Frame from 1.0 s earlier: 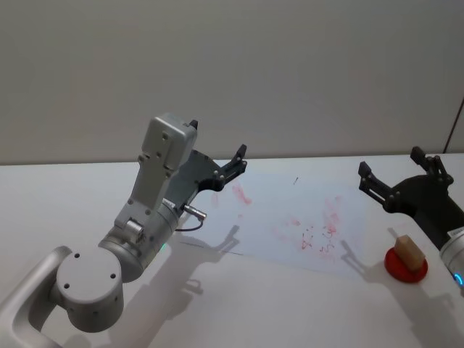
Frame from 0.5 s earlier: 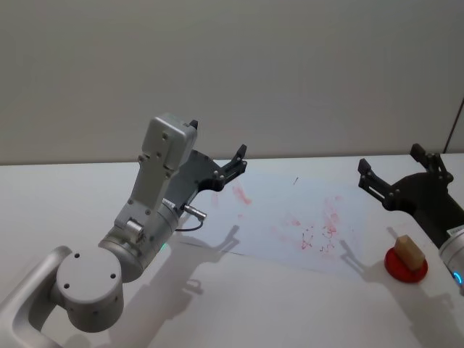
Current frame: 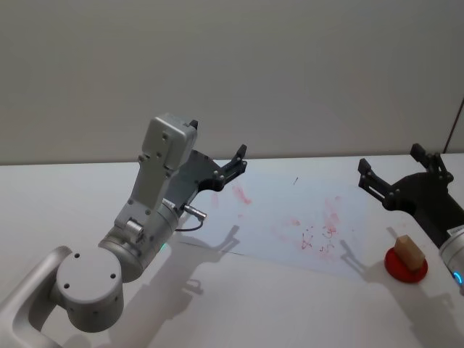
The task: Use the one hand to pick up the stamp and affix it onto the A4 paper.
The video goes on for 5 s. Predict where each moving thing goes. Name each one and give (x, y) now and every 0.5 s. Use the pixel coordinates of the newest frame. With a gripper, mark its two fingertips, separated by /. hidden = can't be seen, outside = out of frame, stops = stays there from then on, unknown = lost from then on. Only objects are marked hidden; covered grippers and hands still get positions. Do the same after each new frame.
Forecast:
wooden block stamp: (410, 253) (410, 253) (410, 253) (410, 253) (410, 253) (409, 252) (408, 252) (408, 251) (386, 226) (337, 201) (319, 216)
robot's right gripper: (362, 166)/(411, 151) (379, 176)/(428, 162) (415, 216)/outside (410, 245)/(458, 228) (404, 258)/(450, 240) (393, 260)/(435, 243) (396, 257)/(420, 247) (403, 255)/(413, 251) (386, 229)/(396, 224) (329, 203)/(338, 198) (316, 220)/(324, 214)

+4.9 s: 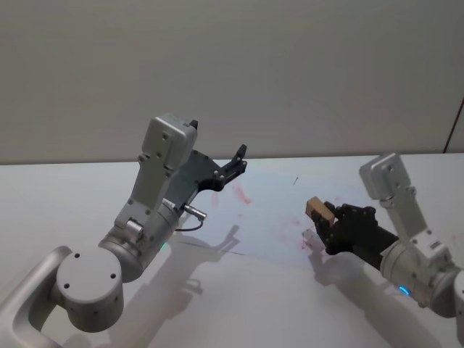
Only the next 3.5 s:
wooden block stamp: (320, 212) (318, 230) (320, 239) (329, 210) (338, 181) (381, 201) (416, 232) (422, 249)
robot's right gripper: (316, 216)/(325, 210) (314, 233)/(322, 227) (316, 245)/(324, 239) (316, 239)/(324, 234) (324, 186)/(333, 182) (382, 194)/(392, 191) (415, 241)/(426, 237) (414, 255)/(424, 251)

